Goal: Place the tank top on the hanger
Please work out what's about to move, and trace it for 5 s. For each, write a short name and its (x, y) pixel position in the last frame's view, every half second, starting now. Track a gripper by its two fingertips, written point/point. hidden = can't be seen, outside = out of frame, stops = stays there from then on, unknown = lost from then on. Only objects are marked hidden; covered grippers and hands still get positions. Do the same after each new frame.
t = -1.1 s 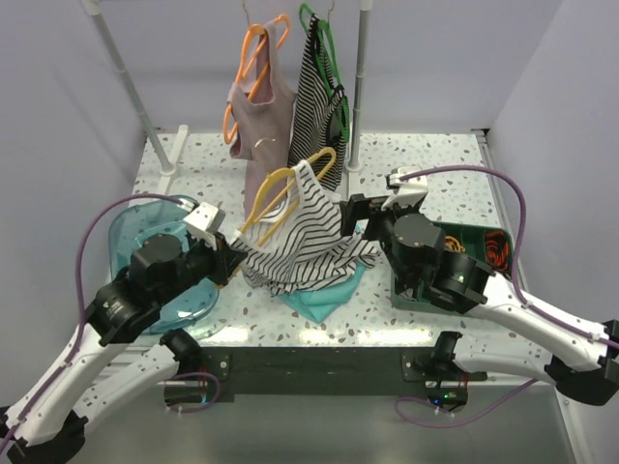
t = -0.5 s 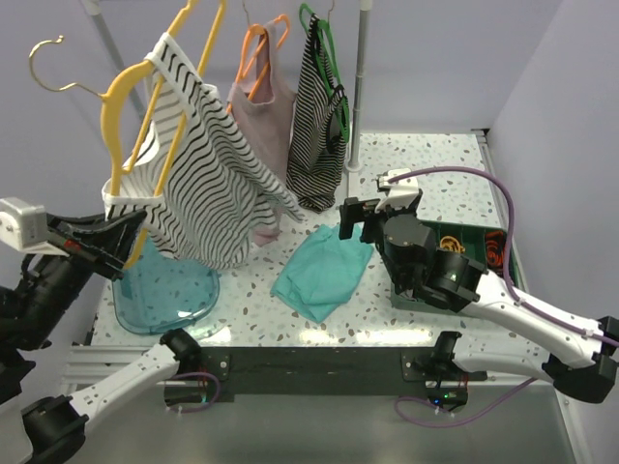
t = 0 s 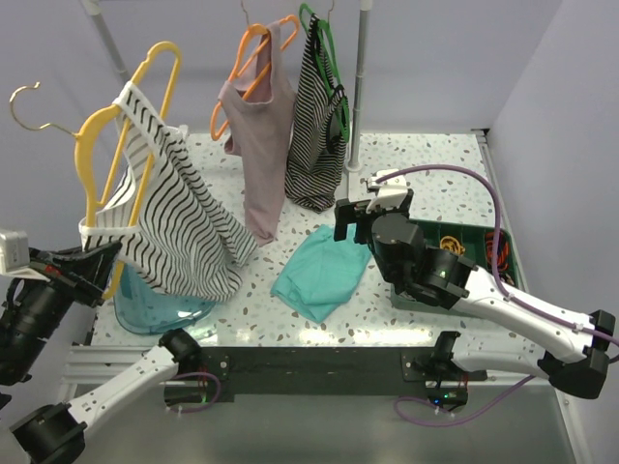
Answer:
yellow hanger: (127, 160) (118, 166) (158, 149) (178, 122) (186, 116) (183, 105) (172, 76) (171, 77) (171, 77) (169, 77) (166, 78)
white tank top with black stripes: (171, 215) (171, 229) (193, 225) (204, 201) (206, 186) (204, 175) (200, 153) (199, 151) (197, 151) (193, 150) (188, 147)
robot's left gripper: (117, 237)/(119, 238) (121, 227)/(124, 227) (191, 194)/(193, 195) (176, 152)/(178, 152) (178, 132)/(180, 132) (178, 140)/(180, 140) (167, 110)/(169, 110) (163, 109)/(165, 109) (149, 106)/(175, 104) (189, 113)/(230, 119) (274, 226)/(305, 237)
robot's right gripper: (336, 208)/(377, 200) (336, 210)/(377, 202) (347, 212)/(387, 205) (350, 215)/(390, 208) (348, 218)/(388, 210) (342, 222)/(382, 213) (336, 226)/(375, 215) (336, 227)/(374, 216) (335, 226)/(373, 215) (339, 229)/(377, 218) (362, 252)/(399, 245)

